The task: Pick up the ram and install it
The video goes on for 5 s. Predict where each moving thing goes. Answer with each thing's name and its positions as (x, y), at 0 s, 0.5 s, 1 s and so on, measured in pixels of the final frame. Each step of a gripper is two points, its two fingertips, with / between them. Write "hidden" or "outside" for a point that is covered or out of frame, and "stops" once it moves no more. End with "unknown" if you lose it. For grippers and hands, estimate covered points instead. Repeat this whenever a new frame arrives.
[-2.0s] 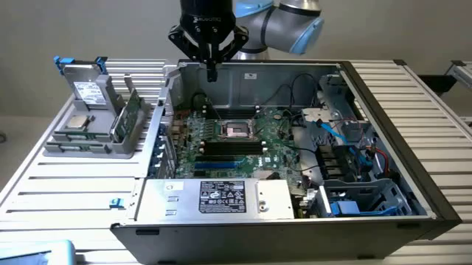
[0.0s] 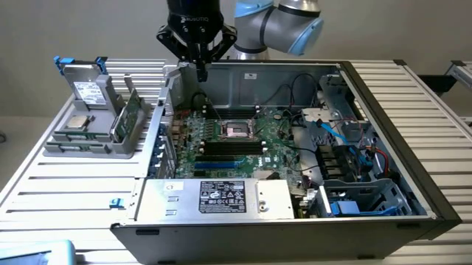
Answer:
gripper: (201, 78)/(200, 78) (192, 78)/(192, 78) (183, 78)/(183, 78) (172, 78)/(172, 78) (161, 78)/(160, 78) (148, 78)/(148, 78) (137, 78)/(137, 78) (128, 78)/(128, 78) (117, 79)/(116, 79) (104, 79)/(104, 79) (92, 79)/(91, 79)

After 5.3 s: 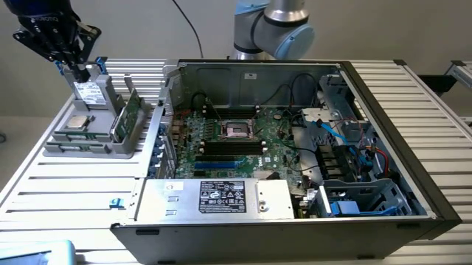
gripper: (84, 79)/(83, 79) (71, 79)/(71, 79) (60, 80)/(59, 80) (57, 78)/(56, 78) (50, 77)/(50, 77) (46, 77)/(45, 77) stops

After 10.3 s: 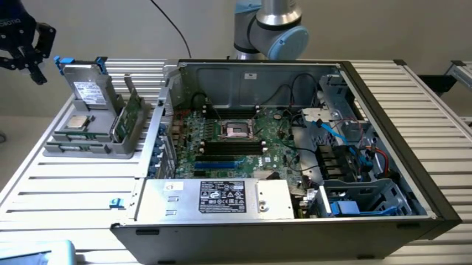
gripper: (41, 81)/(40, 81) (41, 82)/(40, 82) (41, 82)/(40, 82) (40, 82)/(40, 83) (40, 83)/(40, 83) (41, 83)/(41, 83) (42, 83)/(42, 83) (43, 83)/(41, 84) (47, 79)/(37, 87) (51, 81)/(40, 91) (55, 85)/(44, 95)

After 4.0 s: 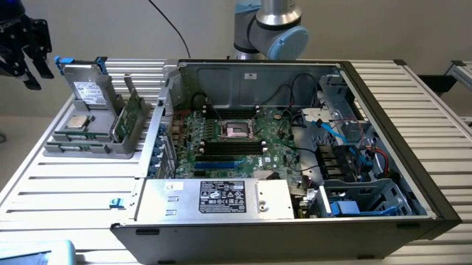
gripper: (47, 79)/(37, 87) (51, 81)/(40, 91) (55, 85)/(44, 95) (60, 89)/(49, 99) (63, 92)/(52, 102) (65, 96)/(55, 106) (67, 99)/(57, 109) (68, 103)/(59, 113) (70, 106)/(60, 117) (72, 109)/(61, 122) (74, 113)/(63, 126)

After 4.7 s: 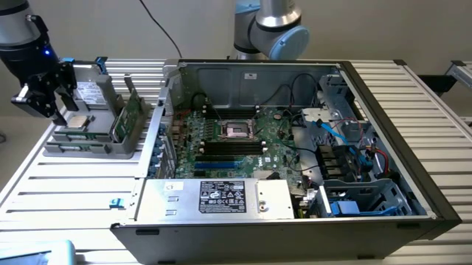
gripper: (73, 111)/(61, 124) (75, 114)/(64, 127) (75, 114)/(64, 127) (77, 116)/(66, 129) (77, 120)/(67, 133) (78, 124)/(68, 138) (80, 127)/(70, 141) (82, 130)/(72, 143) (84, 133)/(74, 146) (85, 135)/(75, 149) (85, 137)/(75, 150)

